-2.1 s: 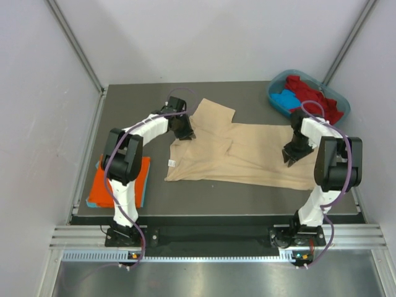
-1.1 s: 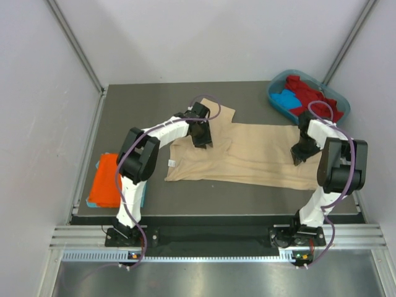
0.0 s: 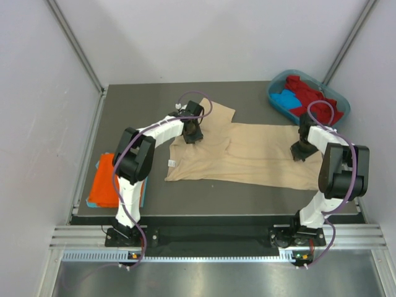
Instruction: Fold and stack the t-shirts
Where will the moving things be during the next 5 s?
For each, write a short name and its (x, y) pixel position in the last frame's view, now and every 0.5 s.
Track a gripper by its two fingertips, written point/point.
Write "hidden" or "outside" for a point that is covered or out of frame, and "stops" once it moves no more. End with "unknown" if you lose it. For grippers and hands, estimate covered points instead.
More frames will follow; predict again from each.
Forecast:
robot's left gripper: (194, 142)/(199, 141) (188, 135)/(194, 133) (186, 150)/(192, 149) (180, 151)/(188, 150) (174, 167)/(183, 166) (168, 183)/(178, 180) (163, 181)/(173, 178) (167, 176)/(169, 175) (165, 173)/(165, 173) (160, 181)/(167, 180) (173, 125)/(182, 122)
robot's right gripper: (297, 160)/(297, 160) (305, 158)/(308, 161) (320, 181)/(322, 185) (331, 192)/(332, 196) (324, 179)/(326, 182) (316, 188)/(318, 192) (319, 191)/(321, 196) (322, 194)/(322, 194) (326, 199)/(326, 199) (323, 202)/(325, 204) (333, 149)/(338, 157)

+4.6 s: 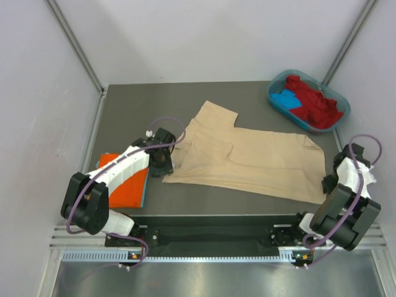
beige t-shirt: (246, 157) (246, 157) (246, 157) (246, 157) (244, 157) (238, 155) stops
robot's left gripper: (160, 175)/(169, 174) (175, 125)/(184, 123) (177, 131)/(184, 130) (181, 132)/(185, 131) (181, 130)/(181, 130) (173, 131)/(173, 131) (166, 134)/(171, 133) (174, 115)/(180, 114) (180, 115)/(186, 114) (185, 116)/(189, 115) (188, 115)/(188, 115)
robot's right gripper: (327, 195)/(329, 199) (330, 145)/(335, 153) (321, 140)/(327, 148) (319, 139)/(326, 147) (313, 139)/(320, 147) (308, 139)/(315, 146) (298, 138)/(304, 145) (296, 135)/(301, 142) (296, 135)/(300, 142) (295, 135)/(299, 142) (297, 139)/(297, 139)

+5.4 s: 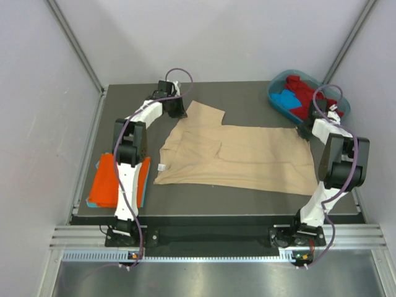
beige t-shirt: (235, 154) (235, 154) (236, 156) (237, 158) (237, 163) stops
robot's left gripper: (187, 116)/(187, 116) (184, 113)/(184, 113) (179, 117)/(179, 117) (175, 121)/(175, 121) (173, 135)/(173, 135) (172, 147)/(172, 147) (169, 156)/(174, 156) (180, 147)/(185, 147) (177, 155)/(183, 155) stops
robot's right gripper: (301, 135)/(301, 135) (304, 136)/(304, 136) (309, 136)/(309, 136) (314, 141)/(314, 141) (317, 152)/(317, 152) (318, 159)/(318, 159) (319, 159)/(323, 162) (316, 156)/(320, 159) (311, 161)/(315, 165) (316, 160)/(316, 161) (321, 155)/(324, 158)

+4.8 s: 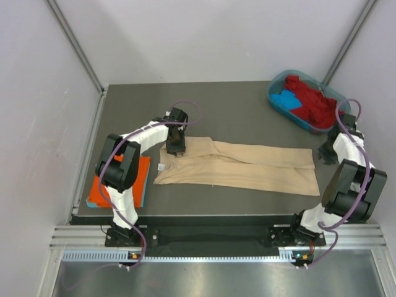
robot's left gripper: (176, 154)/(182, 154) (176, 148)/(183, 147) (168, 139)/(176, 136) (170, 138)/(176, 136) (171, 141)/(176, 139) (173, 139)/(178, 137) (177, 134)/(177, 134) (176, 142)/(176, 142) (174, 168)/(175, 168) (164, 164)/(167, 164) (165, 151)/(169, 149)
robot's right gripper: (321, 160)/(325, 163) (307, 158)/(309, 160) (294, 140)/(301, 145) (217, 140)/(223, 141) (207, 143)/(213, 143) (202, 142)/(208, 141) (202, 142)/(207, 141) (206, 147)/(210, 146) (214, 162)/(218, 160) (216, 157)/(220, 157) (203, 162)/(209, 165)

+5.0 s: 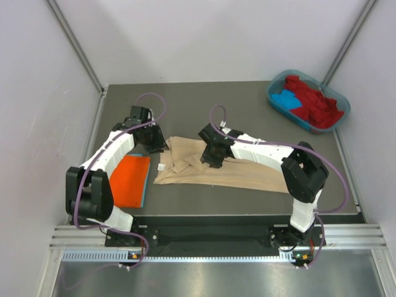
robot's left gripper: (164, 151)/(169, 149) (164, 154)/(168, 151) (164, 157)/(168, 155) (163, 157)/(167, 155) (163, 158)/(167, 156) (161, 159)/(165, 157) (159, 158)/(164, 156) (172, 167)/(176, 165) (177, 177)/(182, 175) (180, 178)/(180, 178) (177, 172)/(177, 172)
robot's right gripper: (204, 163)/(210, 165) (206, 168)/(211, 171) (206, 167)/(210, 170) (203, 164)/(207, 167) (204, 167)/(205, 168) (211, 166)/(211, 166) (218, 172)/(218, 172) (217, 169)/(217, 169) (215, 168)/(215, 168) stops

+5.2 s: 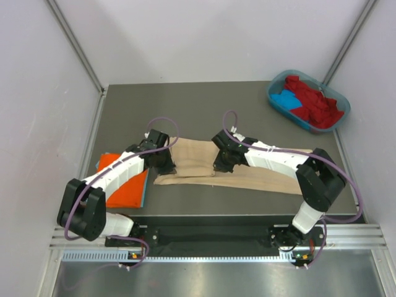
beige t-shirt: (237, 166) (237, 166) (237, 166) (237, 166) (235, 163) (232, 156) (228, 146) stops
robot's left gripper: (175, 172)/(175, 172) (175, 175)/(175, 175) (171, 157)/(174, 157) (172, 151)/(175, 150) (171, 140)/(174, 140) (180, 113)/(183, 112) (181, 98)/(187, 93) (165, 113)/(171, 109) (160, 133)/(166, 129) (158, 132)/(163, 129) (159, 126)/(159, 126)
robot's right gripper: (216, 169)/(216, 169) (217, 172)/(218, 173) (229, 162)/(233, 164) (236, 158)/(240, 159) (240, 153)/(245, 154) (242, 138)/(249, 141) (244, 136)/(255, 138) (252, 154)/(265, 158) (246, 178)/(257, 178) (238, 183)/(249, 179) (246, 181)/(246, 181)

